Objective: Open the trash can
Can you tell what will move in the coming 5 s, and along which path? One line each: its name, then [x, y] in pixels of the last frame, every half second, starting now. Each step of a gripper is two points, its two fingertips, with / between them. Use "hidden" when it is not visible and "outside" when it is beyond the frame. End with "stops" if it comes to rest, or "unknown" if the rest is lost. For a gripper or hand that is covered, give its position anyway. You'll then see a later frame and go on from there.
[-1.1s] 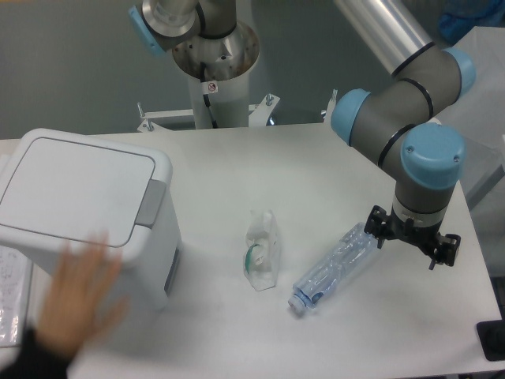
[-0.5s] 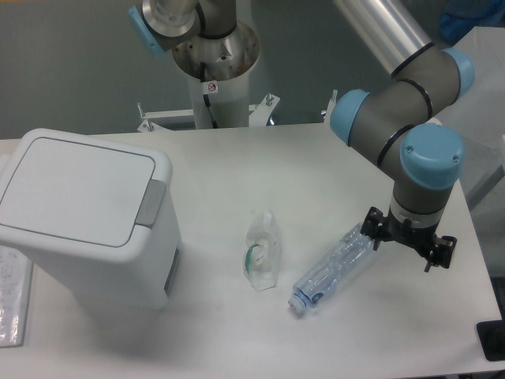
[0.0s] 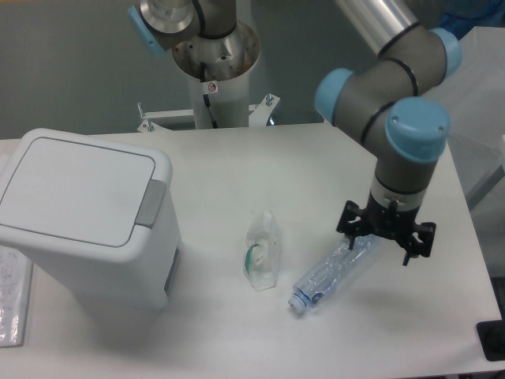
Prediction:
white trash can lid: [77, 190] [77, 190] [77, 190] [77, 190] [77, 190] [77, 190] [77, 190] [77, 190] [75, 189] [53, 175] [16, 153]
gripper: [407, 261]/[357, 245] [361, 267]/[308, 256] [302, 250]/[241, 240] [230, 223]/[171, 207] [222, 223]/[165, 208] [211, 224]/[153, 208] stops

